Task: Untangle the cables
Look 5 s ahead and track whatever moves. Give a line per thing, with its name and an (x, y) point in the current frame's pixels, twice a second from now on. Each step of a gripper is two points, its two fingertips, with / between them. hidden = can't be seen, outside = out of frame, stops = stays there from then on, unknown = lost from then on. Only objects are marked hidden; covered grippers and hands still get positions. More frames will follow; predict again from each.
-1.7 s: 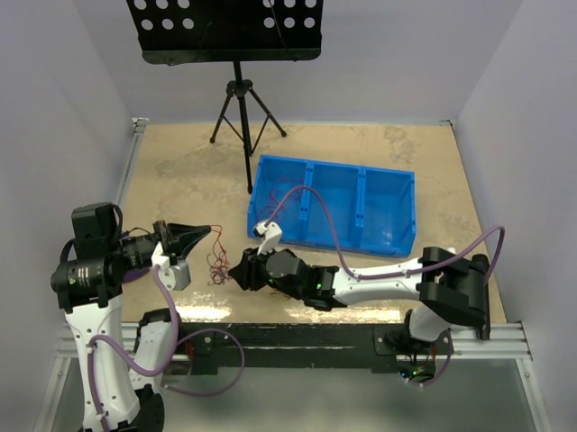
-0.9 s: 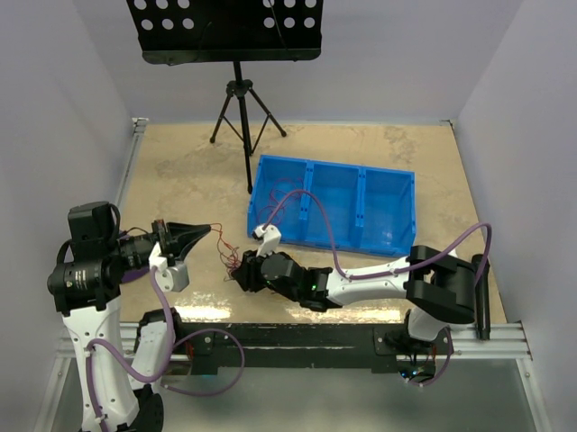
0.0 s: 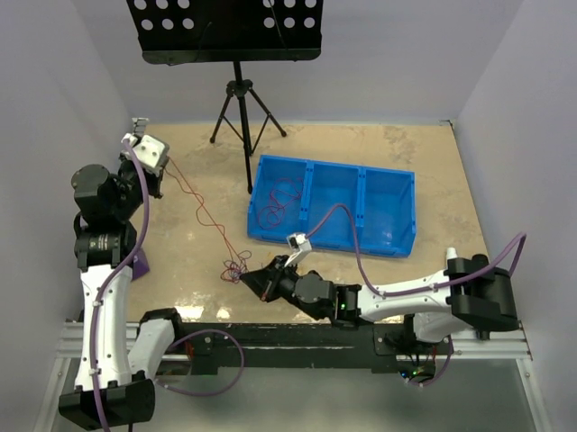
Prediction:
red cable: (209, 225) (193, 190) (193, 189) (204, 217) (199, 212) (200, 210) (199, 208) (196, 208) (194, 205) (210, 187) (224, 171)
dark purple cable: (236, 269) (208, 210) (209, 218) (225, 271) (208, 248) (209, 247) (207, 244) (210, 245) (224, 248) (272, 225) (345, 214)
robot's left gripper: (163, 155)/(163, 155) (141, 135)/(141, 135) (171, 157)/(171, 157) (177, 161)/(177, 161) (178, 164)/(178, 164) (177, 166)/(177, 166) (178, 170)/(178, 170) (170, 161)/(170, 161) (149, 145)/(149, 145) (105, 124)/(105, 124) (94, 129)/(94, 129)
robot's right gripper: (242, 279)/(242, 279) (260, 312)/(265, 310) (225, 288)/(241, 282) (237, 291)/(252, 285) (228, 291)/(244, 283) (210, 269)/(230, 261) (202, 253)/(221, 247) (216, 255)/(222, 253) (239, 261)/(239, 261) (307, 226)/(307, 226) (387, 221)/(387, 221)

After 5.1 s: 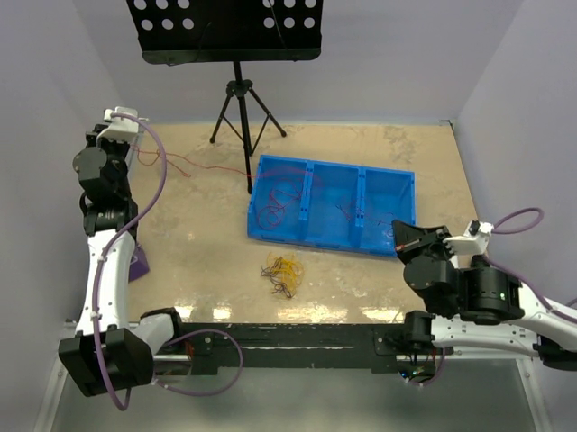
red cable: (225, 169) hidden (198, 171) (184, 175) (253, 175) (279, 166) (281, 177) (282, 196) stops
dark purple cable: (361, 216) (387, 211) (351, 210) (378, 166) hidden hidden (371, 206) (371, 206) hidden (373, 204) (373, 204)
robot's left gripper: (95, 131)/(95, 131) (100, 122)/(100, 122) (141, 117)/(141, 117) (161, 123)/(161, 123) (221, 106)/(221, 106) (264, 106)/(264, 106) (266, 120)/(266, 120) (274, 159)/(274, 159) (265, 171)/(276, 183) (251, 148)/(274, 175) (238, 186)/(257, 215)
robot's right gripper: (395, 221)/(395, 221) (405, 212)/(405, 212) (366, 204)/(366, 204) (385, 166)/(385, 166) (387, 182)/(387, 182) (377, 191)/(387, 199) (378, 185)/(390, 195) (372, 184)/(385, 193) (347, 189)/(363, 197) (291, 247)/(308, 247) (275, 264)/(292, 262)

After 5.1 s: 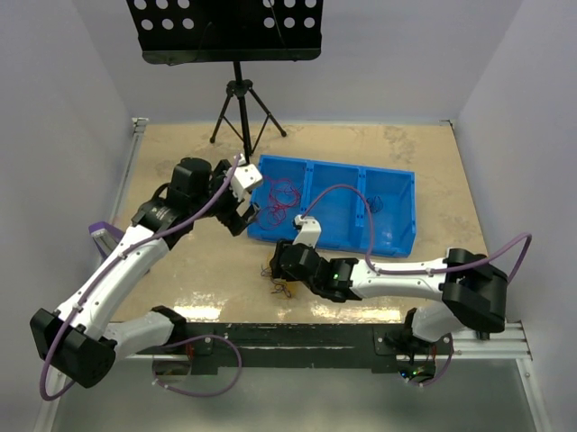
yellow cable: (285, 271) (283, 271) (271, 256) (268, 260) (268, 248) (275, 232) (295, 215) (337, 191) (393, 182) (453, 183) (553, 211)
yellow cable: (285, 272) (283, 273) (270, 259) (266, 268) (266, 260) (269, 250) (264, 247) (251, 247) (233, 253) (228, 252) (222, 254)
yellow cable: (286, 272) (284, 274) (271, 259) (268, 268) (268, 261) (272, 251) (268, 248) (254, 248) (233, 255) (229, 254) (223, 256)
dark purple cable: (279, 279) (277, 280) (276, 267) (274, 273) (272, 266) (271, 257) (265, 255) (252, 254) (235, 265) (228, 268) (223, 268)
robot's left gripper: (238, 189)/(256, 218) (236, 199)/(254, 227) (241, 207)/(257, 236) (253, 220)/(263, 251) (255, 235)/(262, 260) (259, 245)/(259, 246) (254, 242)/(254, 242) (236, 236)/(237, 236) (213, 249)/(213, 249) (206, 253)/(206, 254) (194, 261)/(194, 261)
robot's right gripper: (271, 262)/(288, 261) (276, 255)/(277, 255) (272, 246)/(272, 246) (266, 237)/(266, 237) (264, 226)/(264, 226) (282, 208)/(282, 208) (334, 168)/(334, 168) (430, 136)/(430, 136) (528, 119)/(528, 119) (564, 109)/(564, 109) outside

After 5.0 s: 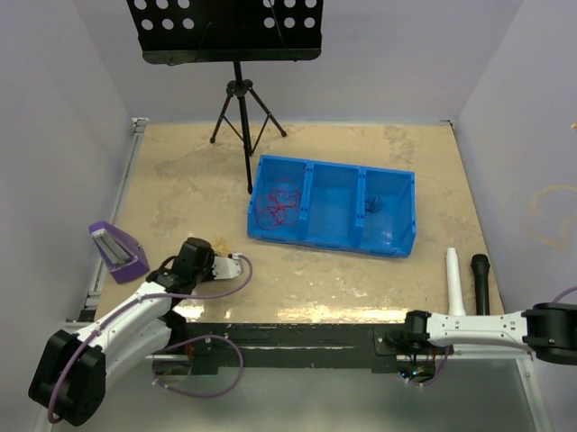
yellow cable: (554, 212) (429, 180) (387, 193) (322, 190) (338, 180) (335, 186) (331, 198) (327, 209) (329, 211) stops
yellow cable: (222, 254) (228, 254) (234, 252) (234, 257) (234, 257) (234, 257) (234, 257) (237, 255) (241, 252) stops
yellow cable: (223, 256) (229, 255) (235, 253) (236, 257) (236, 257) (236, 257) (236, 257) (239, 255) (243, 252) (247, 251) (249, 253)
dark purple cable: (223, 268) (228, 261) (240, 257) (241, 260) (241, 261) (241, 261) (241, 261) (242, 261) (245, 260) (249, 260) (250, 261)
robot's left gripper: (194, 261)/(194, 261) (208, 245)/(208, 246) (217, 239)/(217, 239) (219, 243)/(219, 243) (219, 243)/(219, 243) (219, 243)/(220, 243) (220, 244)/(220, 244) (221, 243)/(221, 243) (224, 242)/(224, 242) (231, 241)/(231, 242) (233, 243)/(234, 244)
robot's right gripper: outside (528, 67)/(528, 67) (409, 71)/(409, 71) (350, 74)/(350, 74) (356, 58)/(356, 58) (347, 64)/(347, 64) (329, 98)/(329, 98) (318, 179)/(318, 179) (309, 188)/(327, 192) (297, 181)/(322, 182) (255, 274)/(274, 262)

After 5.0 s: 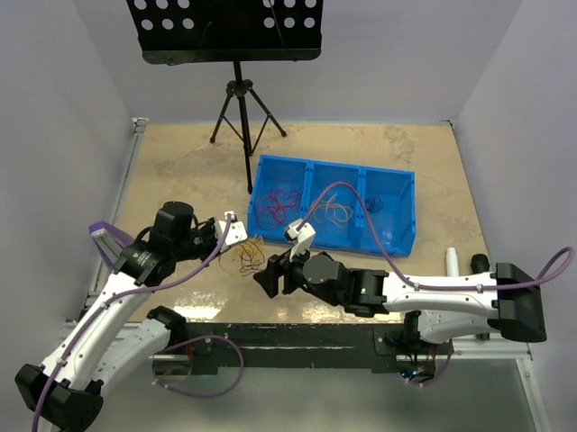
yellow cable: (245, 253) (242, 262) (243, 273) (239, 277) (234, 280) (237, 276) (248, 268) (257, 264) (259, 260) (263, 257) (271, 244)
yellow cable: (249, 253) (244, 262) (244, 273) (240, 278) (235, 281) (238, 276) (250, 266) (260, 261) (262, 258) (267, 253) (282, 235)
dark purple cable: (250, 261) (247, 270) (243, 279) (239, 282) (236, 284) (239, 276) (251, 265) (260, 261) (262, 258) (268, 255) (282, 237)
robot's left gripper: (233, 243)/(234, 244) (231, 248)/(232, 250) (231, 247)/(234, 260) (232, 252)/(234, 266) (224, 241)/(230, 256) (222, 233)/(229, 248) (226, 234)/(233, 250) (241, 244)/(244, 262) (247, 245)/(249, 275) (250, 261)/(250, 263) (248, 262)/(248, 263)
robot's right gripper: (255, 274)/(274, 262) (249, 259)/(256, 255) (251, 254)/(251, 254) (256, 252)/(262, 249) (238, 280)/(251, 270) (239, 274)/(240, 274) (252, 242)/(252, 242) (258, 235)/(258, 235) (258, 227)/(258, 227) (256, 226)/(256, 226) (293, 191)/(293, 191)

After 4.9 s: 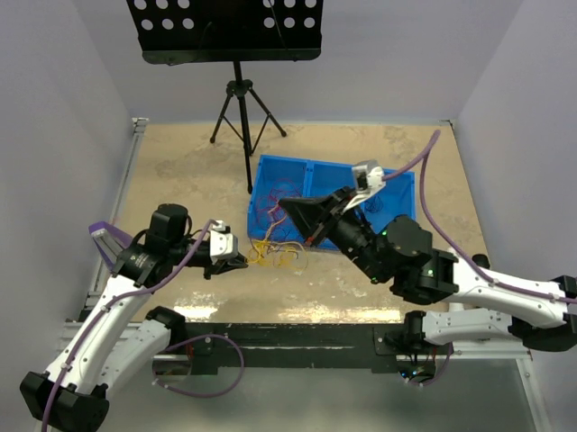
yellow cable: (270, 247) (275, 236) (300, 228) (311, 221) (271, 238) (258, 235) (286, 205) (325, 166) (335, 171) (341, 184) (339, 202)
yellow cable: (279, 239) (290, 221) (375, 189) (418, 170) (506, 162) (538, 166) (488, 179) (441, 181) (444, 185) (447, 190) (453, 185)
dark purple cable: (281, 245) (282, 216) (364, 196) (405, 181) (500, 170) (538, 174) (487, 192) (440, 195) (442, 200) (445, 207) (448, 201)
robot's left gripper: (248, 261)/(248, 264) (239, 254)/(239, 254) (205, 266)/(205, 266) (198, 269)/(198, 269) (188, 270)/(188, 270) (197, 261)/(197, 261) (248, 153)/(248, 153) (303, 106)/(303, 106) (329, 118)/(329, 118) (339, 127)/(339, 127) (332, 162)/(332, 162)
robot's right gripper: (282, 198)/(282, 198) (319, 174)/(319, 174) (445, 122)/(445, 122) (493, 109)/(493, 109) outside outside (514, 119)/(514, 119) (486, 134)/(486, 134) (488, 140)/(488, 140) (490, 143)/(490, 143) (499, 146)/(499, 146)

